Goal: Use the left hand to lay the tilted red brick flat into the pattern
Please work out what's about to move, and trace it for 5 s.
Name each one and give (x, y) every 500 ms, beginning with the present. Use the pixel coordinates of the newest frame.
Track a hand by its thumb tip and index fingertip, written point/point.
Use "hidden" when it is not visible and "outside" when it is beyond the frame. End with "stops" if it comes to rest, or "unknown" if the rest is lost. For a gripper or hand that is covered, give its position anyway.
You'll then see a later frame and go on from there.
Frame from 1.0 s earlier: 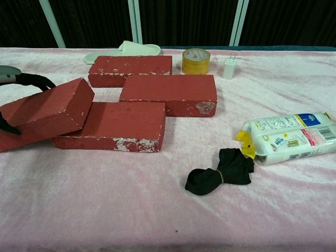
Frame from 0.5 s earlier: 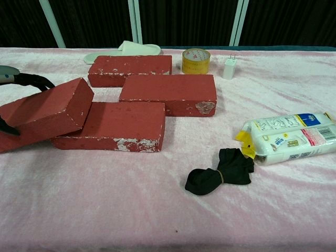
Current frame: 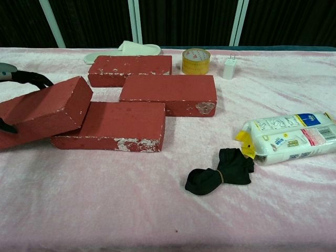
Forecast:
red brick: (33, 113) (35, 80) (54, 59) (64, 72) (63, 78) (64, 81) (72, 82) (74, 84) (76, 93) stops
black robot hand: (17, 132)/(54, 86) (19, 99)/(55, 54) (45, 73)/(78, 36) (60, 84)/(89, 51) (59, 89)/(88, 58) (60, 94)/(89, 62) (68, 94)/(96, 63) (69, 96)/(97, 65) (70, 98)/(97, 66) (64, 90)/(91, 55) outside

